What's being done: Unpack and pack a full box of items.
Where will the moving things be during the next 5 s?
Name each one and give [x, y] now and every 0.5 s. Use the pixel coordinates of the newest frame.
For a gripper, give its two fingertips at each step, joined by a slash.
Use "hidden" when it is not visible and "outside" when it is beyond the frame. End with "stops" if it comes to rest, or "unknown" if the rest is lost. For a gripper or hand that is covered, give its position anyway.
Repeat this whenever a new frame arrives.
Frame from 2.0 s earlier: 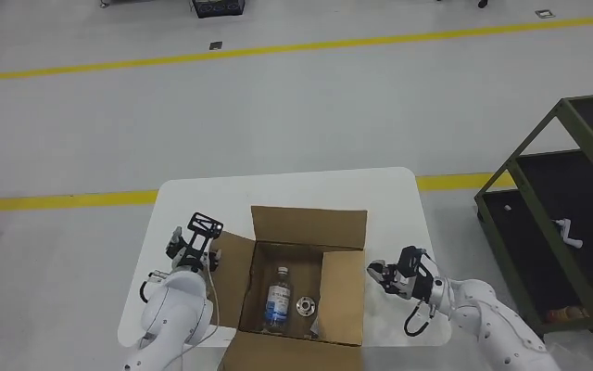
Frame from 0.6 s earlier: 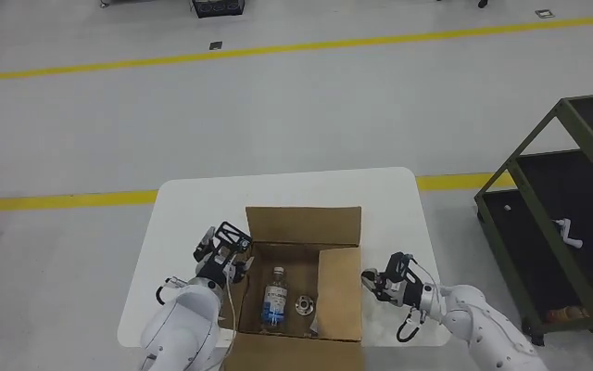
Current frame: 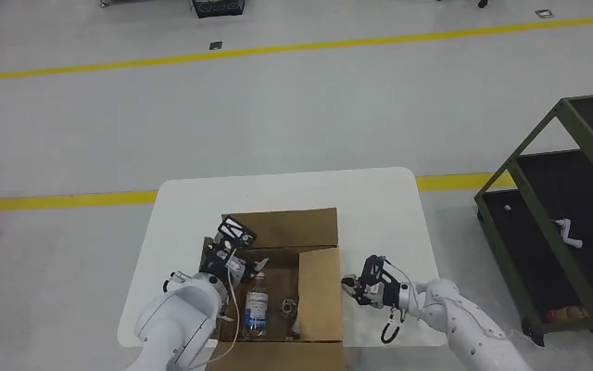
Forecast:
clear water bottle with blue label: [257, 306] [252, 306] [247, 307] [245, 307] [245, 307] [245, 307] [245, 307] [244, 305] [250, 305] [254, 305] [255, 305]
round metal flange: [289, 307] [285, 307] [281, 308] hidden hidden hidden hidden [275, 305] [275, 305] hidden hidden
small white spray bottle: [302, 317] [297, 318] [292, 318] [290, 318] [290, 318] [290, 318] [291, 316] [290, 312] stops
robot's left gripper: [219, 229]/[268, 262] [250, 247]/[290, 292] [271, 281]/[305, 324] [276, 291]/[310, 326] [276, 295]/[309, 307] [282, 298]/[312, 305] [290, 299]/[313, 299] [307, 286]/[325, 290] [333, 289]/[356, 309] [340, 292]/[370, 319] [338, 296]/[368, 322]
robot's right gripper: [339, 287]/[340, 286] [329, 286]/[329, 285] [343, 271]/[343, 271] [368, 271]/[368, 271] [362, 286]/[362, 286] [343, 292]/[343, 291] [330, 294]/[330, 294] [329, 284]/[329, 284] [384, 262]/[384, 261] [398, 266]/[402, 258] [380, 258]/[382, 249]

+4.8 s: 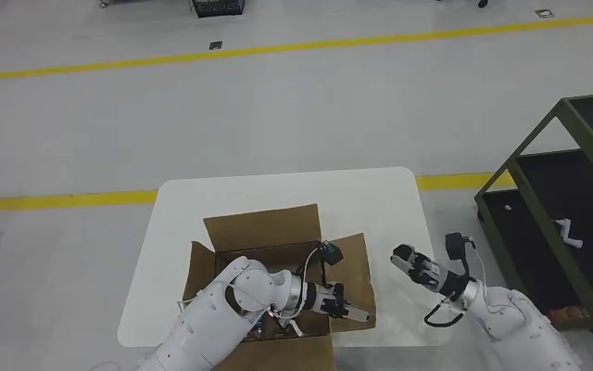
cardboard box: [268, 293] [268, 293] [268, 293] [280, 288] [294, 279] [307, 272] [312, 269] stops
clear water bottle with blue label: [255, 305] [255, 305] [255, 305] [256, 304] [271, 293] [282, 288] [289, 287] stops
round metal flange: hidden hidden hidden [284, 302] [296, 295] [308, 289] [312, 288] stops
small white spray bottle: [289, 311] [289, 311] [289, 311] [298, 305] [310, 295] [322, 289] [326, 287] stops
robot's left gripper: [339, 294]/[368, 320] [338, 297]/[367, 324] [337, 298]/[366, 324] [330, 280]/[358, 302] [312, 264]/[342, 285] [306, 262]/[337, 283] [306, 265]/[336, 285] stops
robot's right gripper: [390, 261]/[394, 251] [366, 257]/[368, 249] [358, 253]/[358, 252] [362, 241]/[362, 241] [378, 228]/[378, 228] [392, 224]/[392, 224] [399, 225]/[399, 225] [393, 243]/[416, 217] [405, 258]/[426, 231] [414, 244]/[414, 243] [414, 244]/[414, 243]

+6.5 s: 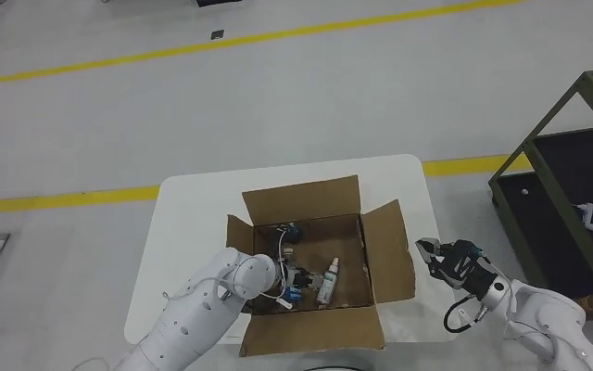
robot's left gripper: [282, 268]/[324, 283] [280, 267]/[322, 282] [268, 268]/[312, 278] [269, 272]/[312, 283] [269, 273]/[311, 283] [279, 272]/[301, 278] [284, 268]/[307, 275] [284, 268]/[309, 274] stops
robot's right gripper: [414, 244]/[414, 243] [414, 244]/[414, 243] [414, 244]/[414, 243] [414, 244]/[414, 243] [414, 244]/[414, 243] [414, 244]/[414, 243] [409, 256]/[426, 234] [408, 285]/[429, 241] [406, 282]/[426, 238] [411, 270]/[426, 234] [389, 267]/[410, 235]

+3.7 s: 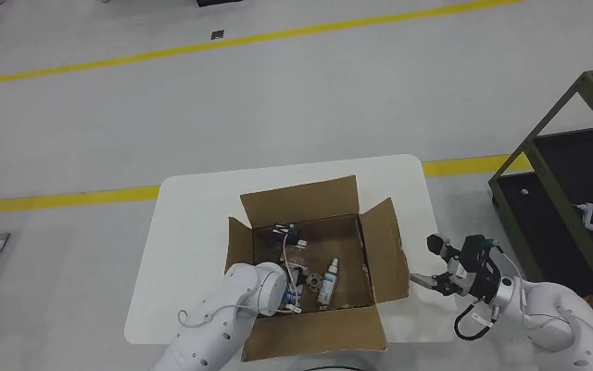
cardboard box: [310, 265] [310, 265] [310, 265] [314, 265] [320, 263] [327, 261] [337, 251] [340, 249] [341, 249] stops
clear water bottle with blue label: [293, 277] [294, 277] [295, 276] [296, 272] [297, 266] [297, 259] [281, 247] [269, 241] [238, 236] [212, 255] [227, 286]
round metal flange: [314, 282] [314, 282] [314, 282] [318, 281] [323, 278] [330, 275] [339, 267] [340, 266] stops
small white spray bottle: [328, 283] [328, 283] [328, 283] [331, 281] [337, 277] [345, 273] [353, 266] [354, 265] stops
robot's left gripper: [284, 267]/[308, 274] [286, 267]/[310, 274] [287, 266]/[311, 273] [285, 265]/[309, 271] [287, 264]/[312, 271] [288, 250]/[313, 258] [268, 235]/[295, 240] [266, 234]/[293, 239] [226, 218]/[255, 221] [193, 249]/[221, 248] [217, 277]/[243, 279]
robot's right gripper: [409, 282]/[429, 238] [408, 278]/[426, 235] [403, 268]/[421, 234] [385, 259]/[400, 239] [391, 243]/[391, 243] [407, 228]/[407, 227] [420, 219]/[420, 219] [419, 219]/[419, 219] [422, 222]/[423, 222] [426, 221]/[426, 221] [427, 222]/[427, 222]

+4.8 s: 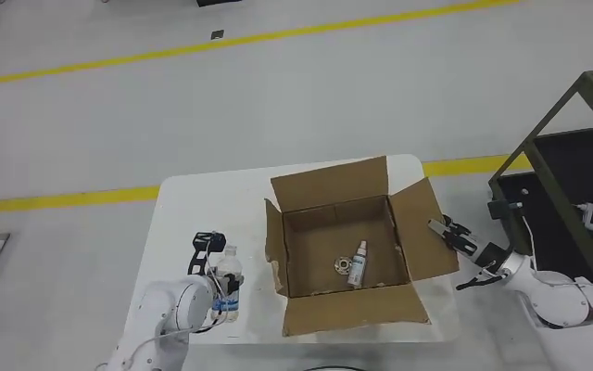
clear water bottle with blue label: [227, 285] [226, 288] [225, 292] [220, 294] [220, 296] [220, 297] stops
robot's left gripper: [216, 277]/[242, 279] [217, 278]/[243, 280] [214, 286]/[238, 289] [204, 289]/[228, 291] [200, 293]/[233, 296] [194, 283]/[242, 289] [195, 266]/[249, 273] [198, 262]/[252, 265] [196, 253]/[251, 257] stops
robot's right gripper: [427, 222]/[427, 222] [425, 225]/[425, 225] [428, 227]/[429, 227] [431, 229]/[431, 229] [431, 230]/[431, 230] [437, 229]/[438, 228] [427, 233]/[427, 233] [429, 228]/[434, 225] [442, 235]/[457, 216] [391, 231]/[394, 228] [382, 226]/[382, 226]

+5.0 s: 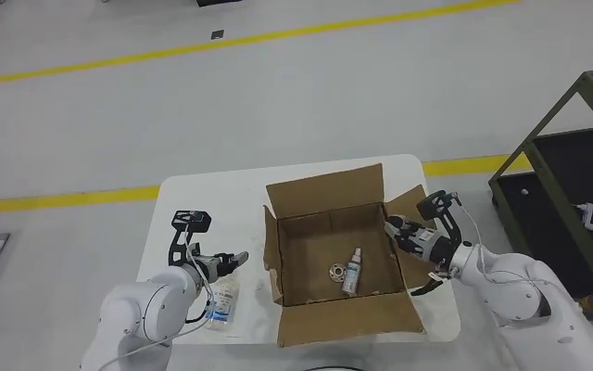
robot's right gripper: [382, 226]/[382, 226] [367, 220]/[368, 220] [361, 225]/[361, 225] [364, 237]/[364, 237] [359, 243]/[359, 244] [358, 244]/[359, 244] [344, 253]/[345, 253] [346, 253]/[352, 253] [338, 255]/[361, 254] [331, 255]/[367, 253] [334, 264]/[370, 260]

